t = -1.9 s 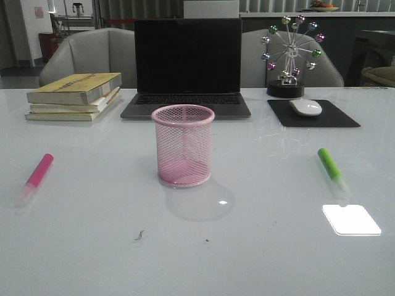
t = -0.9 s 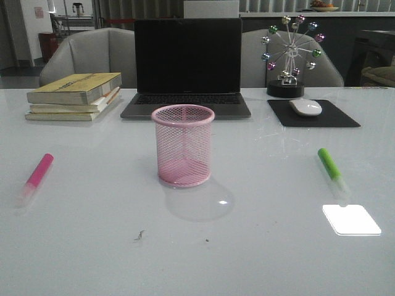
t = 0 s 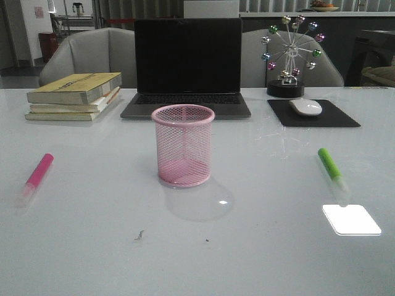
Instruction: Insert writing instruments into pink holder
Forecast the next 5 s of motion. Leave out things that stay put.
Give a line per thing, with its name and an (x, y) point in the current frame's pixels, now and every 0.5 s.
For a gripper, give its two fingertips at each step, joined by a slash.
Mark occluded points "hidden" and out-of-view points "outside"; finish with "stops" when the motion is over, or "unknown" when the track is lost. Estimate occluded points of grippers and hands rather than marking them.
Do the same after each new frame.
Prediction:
green highlighter pen: (334, 173) (334, 173) (334, 173) (334, 173) (334, 173) (334, 173) (334, 173) (330, 169) (286, 95) (215, 34) (183, 54)
robot's right gripper: outside outside outside (371, 83)/outside (336, 137)/(373, 139) (317, 174)/(351, 175) (319, 175)/(343, 175) (321, 179)/(338, 178) (287, 112)/(303, 112) (188, 11)/(205, 14) (176, 70)/(192, 70)

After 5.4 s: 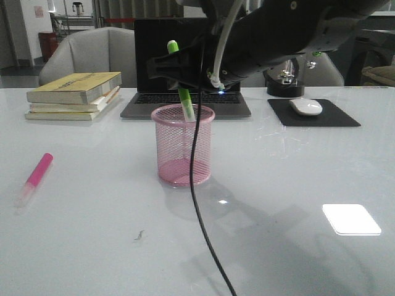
green highlighter pen: (182, 84) (182, 117) (183, 136) stops
pink highlighter pen: (35, 179) (35, 179) (35, 179) (35, 179) (35, 179) (35, 179) (35, 179) (35, 179) (34, 179) (31, 181) (34, 170)
robot's left gripper: outside outside outside outside outside outside outside/(15, 53) (22, 128)/(55, 125) (25, 159)/(57, 157) (27, 170)/(58, 168) (34, 172)/(48, 171)
robot's right gripper: (176, 82)/(191, 83) (171, 75)/(200, 75) outside outside outside outside outside outside outside outside outside

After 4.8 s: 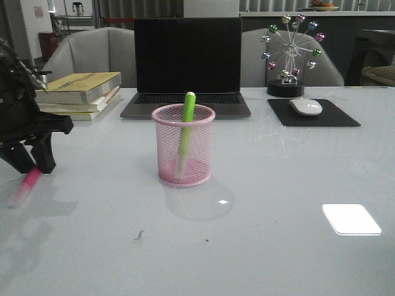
pink highlighter pen: (29, 181) (44, 146) (69, 105) (146, 36) (175, 45) (181, 73) (186, 102) (189, 136) stops
robot's left gripper: (33, 171)/(51, 170) (33, 174)/(46, 173) (77, 90)/(88, 90) (161, 18)/(172, 16) (185, 22)/(198, 18) (183, 72)/(196, 71) (190, 63)/(206, 62) (189, 48)/(214, 45) outside outside outside

